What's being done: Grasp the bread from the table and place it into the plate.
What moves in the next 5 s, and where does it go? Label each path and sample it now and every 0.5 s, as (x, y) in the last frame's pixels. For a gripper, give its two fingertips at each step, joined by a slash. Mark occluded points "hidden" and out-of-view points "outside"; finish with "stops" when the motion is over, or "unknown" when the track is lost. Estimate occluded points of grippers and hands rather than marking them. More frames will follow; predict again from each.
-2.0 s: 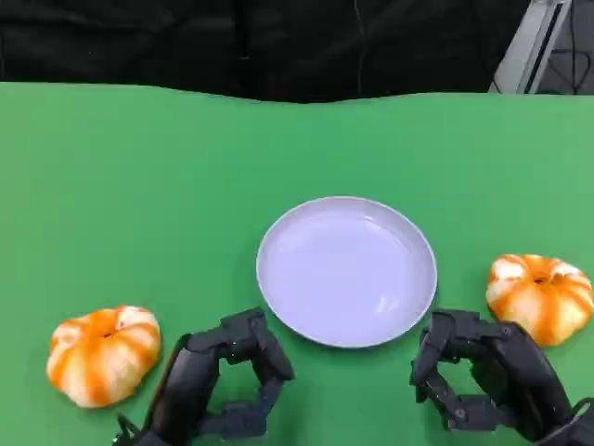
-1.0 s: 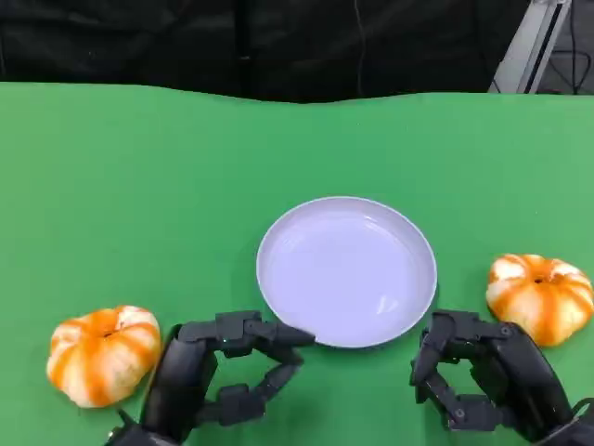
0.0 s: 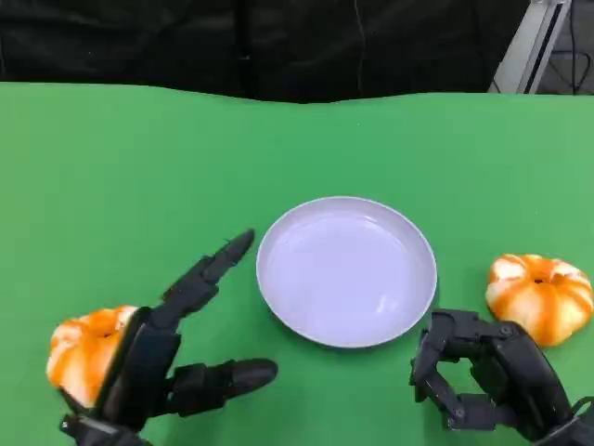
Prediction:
orange and white bread bun: (104, 356) (104, 356) (104, 356) (104, 356) (109, 350) (115, 344) (116, 343) (115, 346) (116, 342) (140, 339) (163, 323)
left gripper: (277, 368)/(252, 231) (234, 374)/(204, 255) (191, 380)/(156, 278) (148, 386)/(108, 301) (146, 378)/(118, 299) (144, 370)/(128, 296) (145, 364)/(131, 297) (148, 358)/(129, 305) (151, 353)/(133, 317) (182, 353)/(166, 324) (204, 343)/(189, 310)

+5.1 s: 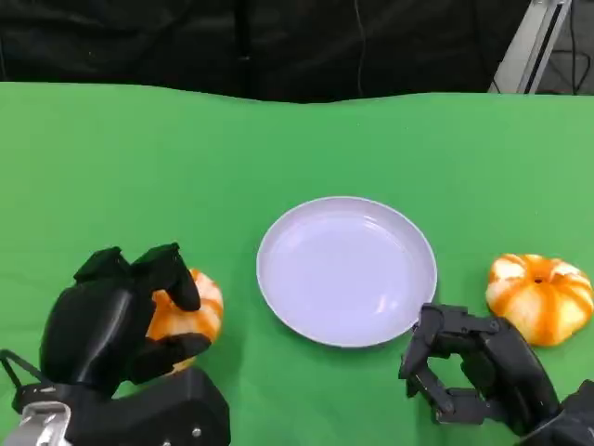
orange and white bread bun: (167, 320) (174, 308) (221, 275) (268, 265) (308, 255) (328, 241) (332, 249) (348, 254) (365, 267) (370, 294) (366, 300)
left gripper: (209, 341)/(193, 308) (216, 330)/(200, 296) (261, 300)/(246, 266) (305, 292)/(292, 255) (342, 280)/(331, 243) (359, 258)/(357, 227) (367, 262)/(368, 235) (378, 262)/(383, 238) (378, 267)/(401, 225) (388, 274)/(397, 221) (383, 236)/(394, 183)

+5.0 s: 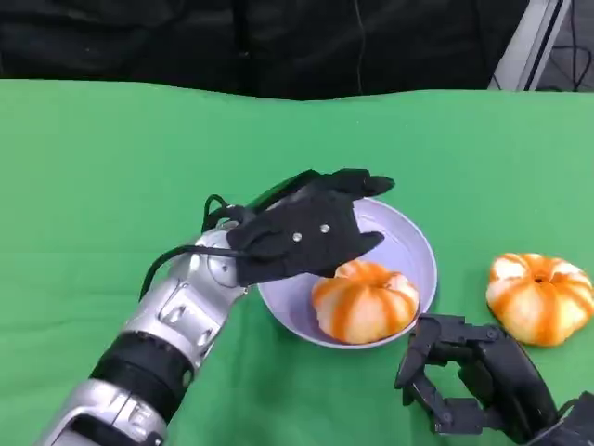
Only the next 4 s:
left gripper: (383, 236)/(394, 183) (351, 209)/(361, 154) (316, 184)/(325, 139) (304, 199)/(289, 146) (283, 256)/(251, 201) (272, 330)/(236, 280) (270, 364)/(247, 321) (268, 399)/(258, 363) (266, 427)/(267, 396)
right gripper: (410, 377)/(397, 387) (411, 380)/(398, 389) (414, 383)/(401, 392) (415, 383)/(402, 392) (415, 386)/(402, 395) stops

